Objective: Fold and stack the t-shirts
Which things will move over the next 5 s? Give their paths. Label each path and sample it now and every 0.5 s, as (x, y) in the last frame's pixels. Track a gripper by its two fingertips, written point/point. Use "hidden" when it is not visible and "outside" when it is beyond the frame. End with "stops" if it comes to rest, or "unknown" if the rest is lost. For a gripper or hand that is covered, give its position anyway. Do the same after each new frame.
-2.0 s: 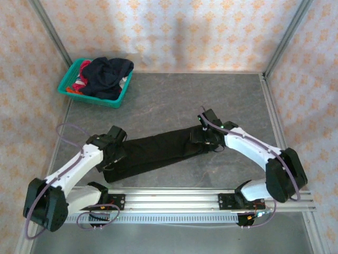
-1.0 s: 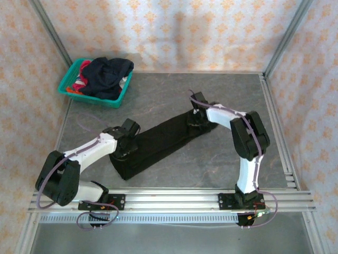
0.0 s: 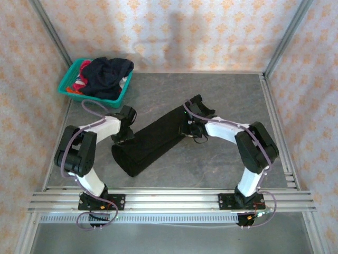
black t-shirt: (160, 137) (167, 130) (173, 125) (173, 125) (173, 125) (173, 125) (175, 125) stops
robot's left gripper: (120, 141)/(125, 140) (127, 150)/(132, 149) (147, 150)/(152, 149) (135, 142)/(143, 139) (131, 144)/(141, 141) (131, 144)/(140, 141) (131, 144)/(141, 141) (139, 155)/(150, 151) (152, 161)/(162, 156) (155, 163)/(163, 160) (159, 161)/(159, 161)
robot's right gripper: (183, 131)/(188, 132) (190, 115)/(193, 116) (185, 99)/(189, 100) (182, 121)/(191, 123) (178, 149)/(183, 151) (182, 148)/(182, 148) (189, 150)/(189, 150) (184, 149)/(195, 153) (191, 159)/(201, 163) (189, 161)/(194, 164) (190, 161)/(190, 161)

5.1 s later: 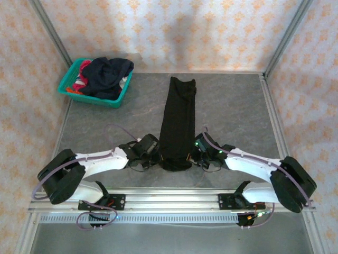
black t-shirt: (178, 126) (178, 126) (180, 119) (181, 114) (182, 112) (182, 110) (183, 109) (183, 107) stops
robot's left gripper: (160, 159)/(160, 159) (157, 158)/(157, 158) (160, 144)/(160, 144) (166, 123)/(166, 123) (167, 111)/(167, 111) (167, 113)/(167, 113) (170, 107)/(170, 107) (169, 106)/(169, 106) (168, 104)/(168, 104) (170, 101)/(171, 101) (168, 101)/(170, 101)
robot's right gripper: (189, 159)/(190, 159) (190, 156)/(190, 156) (193, 142)/(193, 142) (195, 124)/(195, 124) (195, 113)/(195, 113) (194, 111)/(194, 111) (195, 106)/(195, 106) (194, 104)/(194, 105) (194, 107)/(194, 107) (194, 104)/(194, 104) (193, 101)/(198, 105)

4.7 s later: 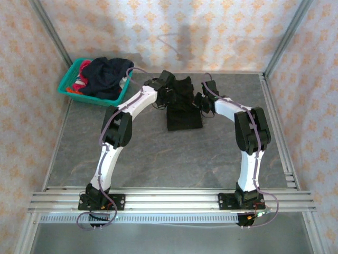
black t-shirt: (183, 105) (183, 104) (183, 104) (183, 104) (183, 104) (183, 104) (183, 105) (182, 115) (179, 127) stops
robot's left gripper: (169, 102)/(169, 102) (162, 105)/(174, 100) (150, 101)/(167, 95) (145, 111)/(162, 105) (158, 115)/(172, 110) (167, 125)/(176, 121) (174, 124)/(174, 124) (169, 136)/(169, 136) (160, 151)/(168, 148) (158, 155)/(165, 151) (158, 155)/(166, 151)
robot's right gripper: (195, 103)/(195, 103) (192, 99)/(200, 105) (181, 105)/(188, 108) (184, 94)/(190, 97) (190, 98)/(199, 103) (194, 118)/(202, 122) (196, 123)/(198, 124) (197, 135)/(197, 135) (198, 141)/(204, 145) (196, 153)/(200, 156) (195, 152)/(196, 153)

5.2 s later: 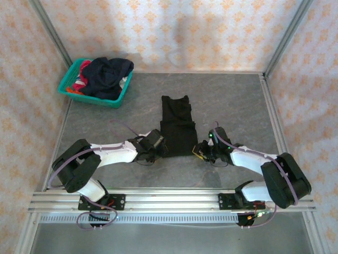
black t-shirt: (178, 128) (178, 128) (178, 128) (178, 128) (178, 128) (178, 125) (178, 124) (178, 122) (179, 119) (179, 112) (178, 105)
robot's left gripper: (159, 155)/(165, 151) (160, 155)/(167, 150) (172, 151)/(178, 148) (165, 155)/(170, 152) (163, 153)/(164, 152) (163, 148)/(163, 148) (160, 151)/(160, 151) (161, 123)/(161, 123) (164, 110)/(165, 110) (161, 101)/(162, 101) (158, 97)/(158, 97)
robot's right gripper: (194, 151)/(197, 154) (195, 152)/(195, 152) (195, 152)/(195, 152) (194, 151)/(197, 153) (196, 151)/(196, 152) (197, 147)/(197, 147) (198, 149)/(198, 149) (194, 122)/(194, 122) (190, 105)/(190, 105) (190, 94)/(190, 94) (183, 87)/(183, 87)

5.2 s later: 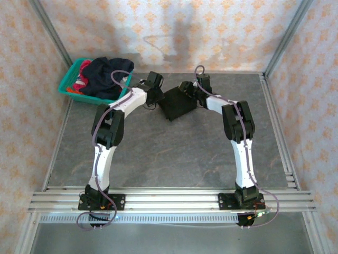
black t-shirt: (177, 103) (177, 110) (177, 116) (177, 123) (176, 128) stops
robot's left gripper: (157, 99)/(157, 99) (146, 98)/(162, 90) (147, 99)/(163, 91) (150, 107)/(167, 101) (152, 111)/(165, 106) (162, 117)/(163, 116) (162, 114)/(162, 114) (161, 112)/(165, 111) (152, 109)/(167, 103) (164, 120)/(167, 119) (157, 117)/(163, 115)
robot's right gripper: (180, 86)/(184, 89) (184, 85)/(192, 89) (180, 89)/(185, 90) (182, 117)/(186, 118) (186, 108)/(195, 111) (186, 117)/(190, 118) (189, 113)/(189, 113) (190, 112)/(190, 112) (184, 104)/(193, 106) (180, 108)/(187, 111) (178, 114)/(187, 117)

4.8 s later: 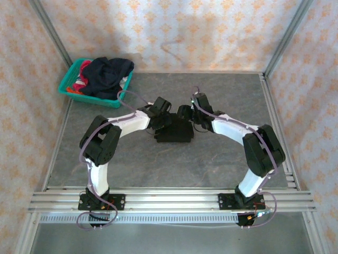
black t-shirt: (174, 128) (174, 127) (178, 125) (197, 118) (203, 115) (209, 113) (224, 106) (240, 94) (242, 91) stops
robot's left gripper: (162, 123)/(167, 121) (138, 116)/(147, 113) (112, 129)/(133, 126) (128, 127)/(147, 132) (140, 125)/(157, 136) (139, 125)/(156, 137) (139, 125)/(156, 137) (140, 124)/(157, 136) (135, 120)/(153, 129) (111, 117)/(131, 118) (97, 122)/(116, 120)
robot's right gripper: (180, 111)/(187, 114) (169, 120)/(184, 121) (165, 127)/(181, 125) (192, 116)/(208, 111) (179, 109)/(192, 107) (196, 117)/(197, 117) (217, 111)/(217, 111) (228, 95)/(229, 95) (224, 90)/(239, 87) (234, 107)/(252, 112) (234, 116)/(251, 123)

